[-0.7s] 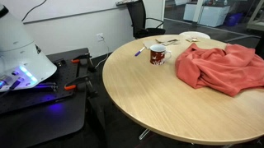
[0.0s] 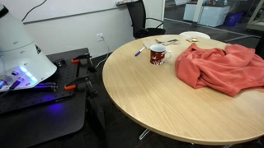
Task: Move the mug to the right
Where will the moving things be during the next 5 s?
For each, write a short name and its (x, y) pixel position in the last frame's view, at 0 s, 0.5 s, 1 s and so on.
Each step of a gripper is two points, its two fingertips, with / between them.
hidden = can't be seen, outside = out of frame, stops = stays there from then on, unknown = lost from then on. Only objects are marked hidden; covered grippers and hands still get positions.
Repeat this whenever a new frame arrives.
gripper: outside outside (141, 6)/(136, 4) (143, 28)/(143, 23) (145, 39)/(147, 34) (150, 44)/(152, 38) (150, 45)/(153, 39) (153, 49)/(156, 42) (156, 55)/(159, 48) (155, 58)/(158, 52) (155, 60)/(157, 56)

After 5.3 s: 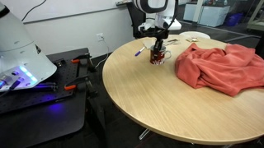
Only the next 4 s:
red and white patterned mug: (159, 55) (160, 57) (168, 58) (171, 63) (174, 71) (178, 78) (179, 82) stops
gripper: (156, 59)/(156, 58) (157, 60)/(157, 59) (163, 61)/(163, 60) (164, 66)/(164, 66) (167, 75)/(168, 74) (172, 83)/(172, 82) (172, 87)/(173, 86) (178, 88)/(183, 80) (175, 61)/(180, 52)

